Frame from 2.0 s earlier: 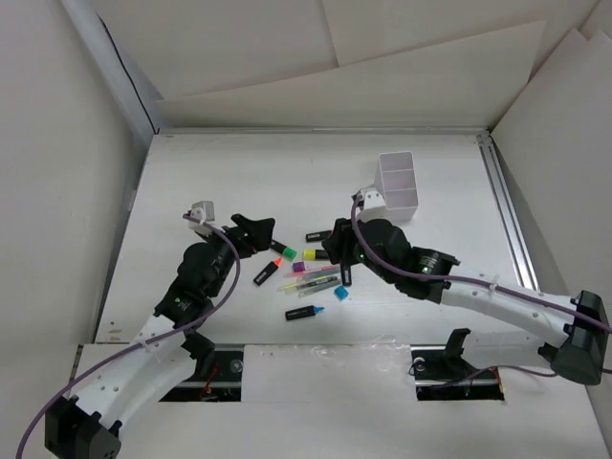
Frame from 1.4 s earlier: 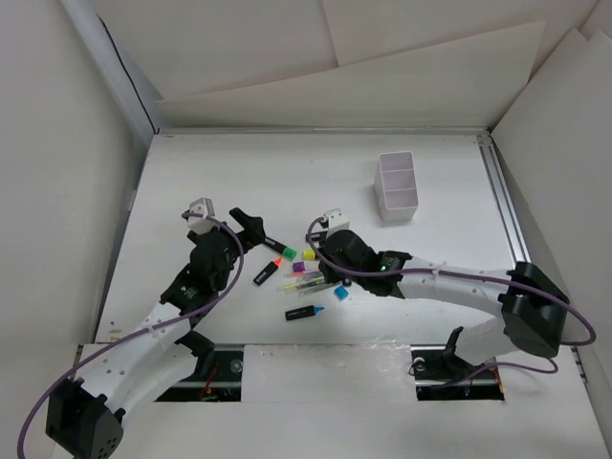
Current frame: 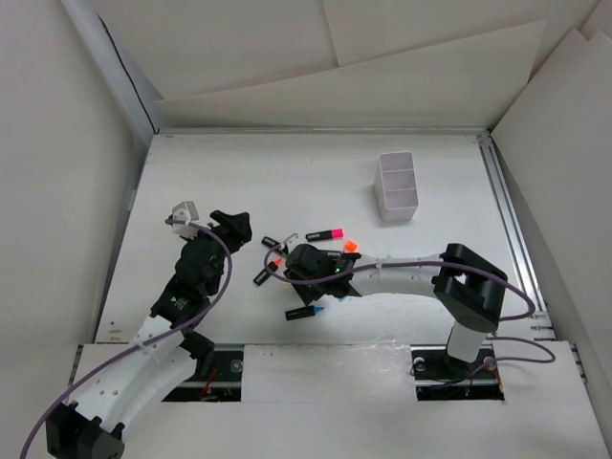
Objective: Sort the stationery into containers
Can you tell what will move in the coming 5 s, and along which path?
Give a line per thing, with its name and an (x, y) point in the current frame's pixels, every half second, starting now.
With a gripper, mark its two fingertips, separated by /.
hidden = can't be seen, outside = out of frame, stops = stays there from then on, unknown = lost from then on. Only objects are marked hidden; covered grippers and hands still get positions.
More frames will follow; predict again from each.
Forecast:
grey-green pen: hidden hidden (323, 300) (329, 284) (361, 184) hidden hidden hidden hidden hidden hidden
blue cap: (341, 295) (340, 303) (327, 329) stops
left gripper: (213, 212)/(248, 214) (206, 217)/(242, 213) (211, 216)/(247, 216) (215, 216)/(251, 217) (226, 216)/(263, 221) (234, 217)/(272, 225) (238, 216)/(276, 226) (239, 216)/(276, 226) (238, 216)/(276, 226) (238, 216)/(275, 226) (234, 216)/(270, 225)
right gripper: (298, 282)/(308, 303) (305, 288)/(313, 302) (313, 290)/(317, 296) (323, 278)/(328, 284) (363, 177)/(367, 181) (388, 154)/(392, 159) (391, 154)/(395, 158) (387, 158)/(393, 162) (378, 156)/(394, 161) (362, 160)/(377, 146) (320, 218)/(328, 238)

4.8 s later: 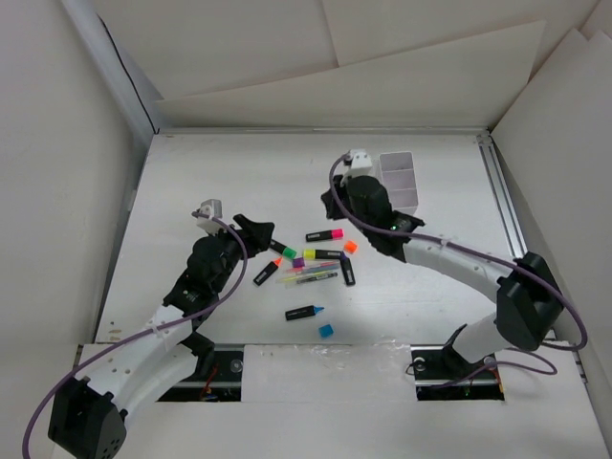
black pen: (312, 280) (312, 280) (312, 280) hidden hidden hidden hidden (321, 290) (323, 293) (324, 291) (343, 224)
left gripper: (236, 216)/(274, 225) (231, 217)/(265, 225) (228, 216)/(260, 223) (226, 216)/(259, 222) (226, 216)/(259, 222) (225, 216)/(259, 221) (224, 216)/(258, 221) (223, 216)/(258, 221) (224, 216)/(259, 221) (226, 216)/(260, 221) (231, 215)/(267, 222)
right gripper: (323, 197)/(331, 217) (315, 255)/(324, 275) (302, 265)/(312, 285) (297, 272)/(306, 292) (296, 275)/(305, 295) (298, 279)/(306, 298) (301, 284)/(308, 300) (308, 286)/(313, 297) (315, 288)/(320, 295) (319, 287)/(325, 291) (340, 221)/(345, 226)

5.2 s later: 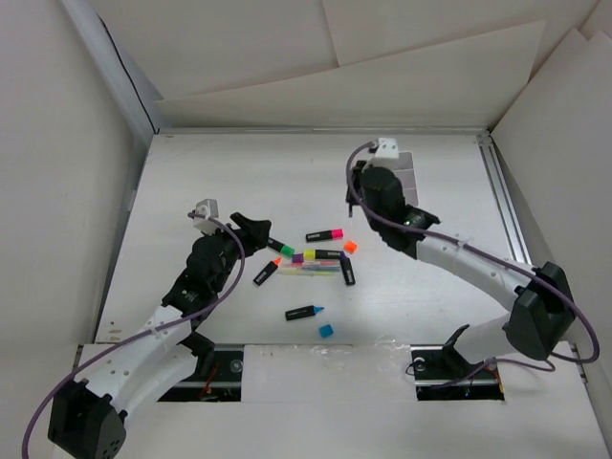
left gripper: (233, 215)/(270, 223) (244, 215)/(280, 227) (247, 215)/(283, 227) (246, 215)/(283, 226) (246, 215)/(283, 226) (245, 214)/(282, 226) (243, 214)/(280, 226) (238, 214)/(274, 224) (235, 214)/(268, 223) stops
right gripper: (349, 192)/(354, 197) (393, 151)/(399, 155) (389, 158)/(395, 162) (384, 159)/(393, 164) (376, 158)/(394, 164) (368, 161)/(386, 168) (347, 183)/(358, 163) (315, 242)/(325, 252) (302, 265)/(310, 285) stops

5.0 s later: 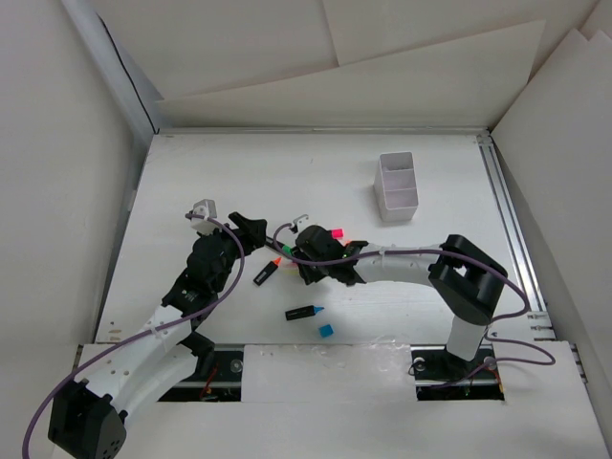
thin yellow pen: (306, 273) (306, 276) (305, 281) (304, 284) (305, 268) (340, 200) (413, 132) hidden hidden (405, 169) hidden
left gripper: (231, 214)/(266, 222) (230, 214)/(265, 221) (229, 214)/(264, 220) (229, 214)/(264, 220) (229, 214)/(265, 220) (235, 214)/(270, 222) (242, 215)/(279, 224) stops
right gripper: (300, 268)/(308, 284) (302, 274)/(307, 285) (301, 279)/(306, 286) (301, 282)/(307, 288) (302, 265)/(308, 271) (337, 198)/(342, 203) (404, 136)/(409, 140) (394, 150)/(400, 154) (389, 154)/(399, 159) (383, 153)/(398, 158) (351, 189)/(364, 195)

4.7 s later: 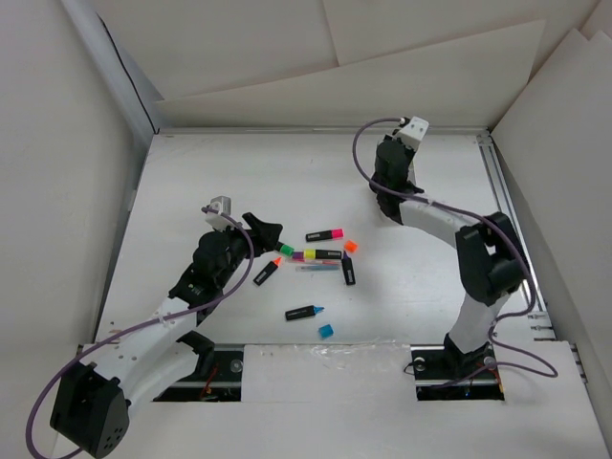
thin blue pen: (318, 269) (318, 269) hidden hidden hidden (318, 278) (316, 280) (315, 256) hidden hidden hidden
left gripper: (245, 215)/(281, 226) (240, 215)/(277, 224) (233, 215)/(271, 221) (230, 215)/(268, 220) (223, 217)/(262, 219) (213, 220)/(253, 218) (211, 221)/(252, 218) (219, 220)/(260, 220) (237, 219)/(274, 226) (254, 217)/(288, 232) (254, 217)/(288, 232)
right gripper: (380, 147)/(397, 145) (329, 221)/(340, 233) (307, 262)/(315, 280) (305, 266)/(314, 282) (307, 267)/(315, 280) (310, 272)/(316, 280) (309, 273)/(315, 279) (310, 250)/(316, 256) (355, 198)/(360, 202) (400, 149)/(406, 153) (393, 154)/(400, 158)

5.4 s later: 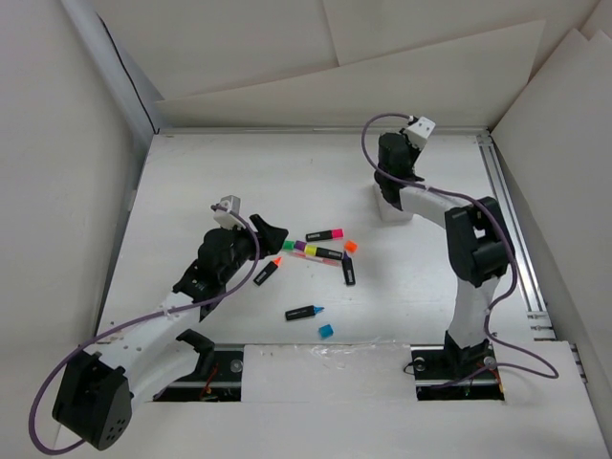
thin pink pen: (314, 258) (314, 258) (314, 258) (314, 258) (314, 260) (313, 265) (313, 256) (315, 234) hidden hidden hidden
left gripper: (252, 216)/(287, 231) (251, 216)/(286, 230) (242, 217)/(279, 227) (232, 219)/(271, 224) (226, 219)/(266, 222) (226, 219)/(266, 222) (226, 219)/(267, 222) (231, 219)/(270, 224) (239, 220)/(276, 229) (245, 220)/(279, 231) (245, 219)/(280, 231)
right gripper: (385, 157)/(398, 162) (385, 153)/(400, 137) (348, 196)/(359, 194) (310, 240)/(318, 252) (303, 253)/(309, 265) (304, 259)/(309, 267) (306, 248)/(312, 254) (326, 211)/(332, 216) (373, 174)/(378, 178) (398, 152)/(404, 156) (387, 157)/(395, 161)

